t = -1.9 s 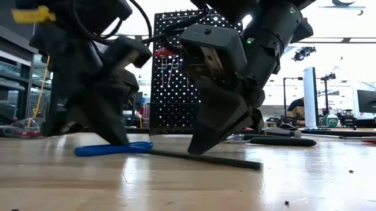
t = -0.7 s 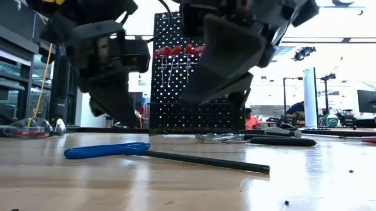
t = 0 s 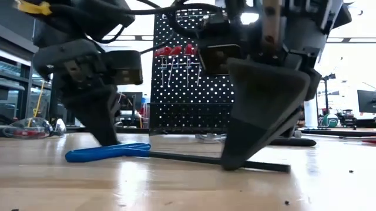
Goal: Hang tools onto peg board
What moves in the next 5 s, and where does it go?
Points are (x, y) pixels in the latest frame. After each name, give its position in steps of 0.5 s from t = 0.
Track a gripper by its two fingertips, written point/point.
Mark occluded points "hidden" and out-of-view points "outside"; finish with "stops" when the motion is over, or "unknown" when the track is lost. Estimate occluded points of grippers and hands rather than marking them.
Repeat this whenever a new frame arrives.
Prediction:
blue T-handle hex key: (160, 156) (164, 154) (184, 152) (188, 151) (188, 151) (189, 151) (189, 149) stops
robot's left gripper: (104, 145)/(104, 145) (98, 141)/(98, 141) (145, 118)/(145, 118) (148, 106)/(148, 106) (151, 113)/(151, 113) (142, 165)/(142, 165) (137, 171)/(137, 171) (135, 170)/(135, 170) stops
robot's right gripper: (236, 168)/(236, 168) (260, 162)/(260, 162) (267, 139)/(267, 139) (278, 105)/(278, 105) (278, 105)/(278, 105) (281, 103)/(281, 103) (294, 117)/(295, 120) (275, 113)/(268, 120) (272, 136)/(256, 137) (253, 137)/(247, 137) (274, 155)/(274, 155)

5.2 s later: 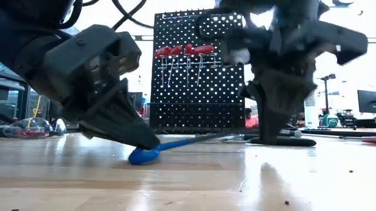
blue T-handle hex key: (183, 144) (170, 98) hidden hidden hidden hidden hidden (165, 1) (164, 1) (173, 1) (174, 3)
robot's left gripper: (137, 156)/(137, 156) (135, 49)/(135, 49) outside outside outside outside outside outside outside outside outside
robot's right gripper: (268, 139)/(268, 139) (245, 87)/(245, 87) (220, 14)/(220, 14) outside outside outside outside outside outside stops

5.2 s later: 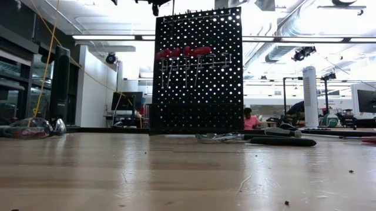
blue T-handle hex key: (173, 4) (172, 8) (173, 18) (174, 26) stops
robot's left gripper: outside outside (180, 4)/(180, 3) (178, 9)/(179, 8) (177, 12)/(179, 10) outside outside (92, 38)/(92, 38) (76, 86)/(76, 86) (70, 96)/(77, 97) (50, 115)/(63, 118)
robot's right gripper: outside outside outside outside outside outside outside outside/(210, 1) outside/(211, 7) outside/(211, 8) outside/(214, 12)

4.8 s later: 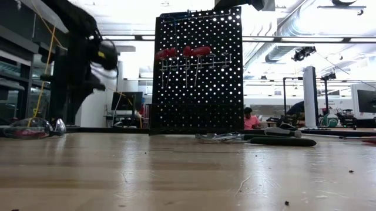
red T-handle hex key: (27, 134) (27, 134) (31, 133) (59, 134) (59, 134) (59, 134) (67, 134) (94, 132) (101, 133) stops
clear safety glasses: (34, 128) (34, 128) (36, 128) (88, 130) (89, 130) (89, 130) (88, 130) stops
robot's left gripper: (57, 107)/(69, 110) (42, 130)/(54, 134) (59, 135)/(59, 135) (87, 110)/(87, 110) (72, 114)/(74, 113) (68, 129)/(81, 128) (65, 139)/(66, 139) (90, 105)/(90, 105) (92, 94)/(92, 94) (104, 115)/(113, 113) (94, 140)/(102, 141)
robot's right gripper: outside/(213, 11) (208, 3)/(216, 15) (213, 1)/(222, 15) outside/(223, 8) outside/(218, 7) outside/(217, 5) outside/(218, 6) outside/(216, 3) outside outside outside

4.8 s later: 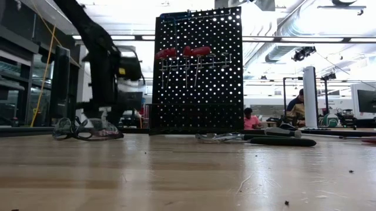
red T-handle hex key: (103, 133) (103, 133) (102, 132) (90, 134) (86, 135) (145, 135) (209, 135) (209, 135) (210, 135) (216, 135) (233, 135)
clear safety glasses: (88, 130) (83, 130) stops
black-handled adjustable wrench: (256, 140) (256, 140) (256, 140) (256, 140) (256, 140) (256, 140) (256, 140) (256, 140) (256, 140) (259, 141) (271, 143)
robot's left gripper: (97, 132)/(110, 132) (101, 142)/(101, 142) (104, 120)/(104, 120) (102, 109)/(102, 109) (66, 124)/(66, 124) (141, 104)/(141, 104) (144, 75)/(144, 75) (130, 13)/(130, 13) (121, 5)/(121, 5) (120, 11)/(120, 11) (121, 14)/(121, 14)
robot's right gripper: outside outside outside outside outside outside (231, 63)/(234, 65) (213, 108)/(213, 108) (208, 127)/(208, 127) (212, 139)/(212, 139) (231, 125)/(231, 125)

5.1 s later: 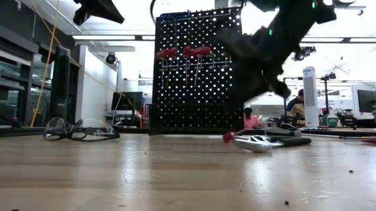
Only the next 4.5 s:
red T-handle hex key: (236, 135) (238, 138) (238, 138) (254, 129) (236, 80) (203, 10) (214, 11) (214, 21) (214, 30) (213, 35)
black-handled adjustable wrench: (271, 143) (271, 143) (271, 143) (277, 143) (281, 143) stops
robot's left gripper: (122, 17)/(122, 17) (140, 50)/(140, 50) (147, 27)/(147, 27) (141, 14)/(141, 14) outside outside outside outside stops
robot's right gripper: (227, 108)/(227, 108) (230, 84)/(231, 84) (245, 120)/(244, 121) (258, 159)/(258, 159) (235, 81)/(235, 81) (200, 8)/(200, 8) (216, 12)/(216, 12) (212, 21)/(212, 21) (211, 30)/(211, 30) (211, 35)/(211, 35)

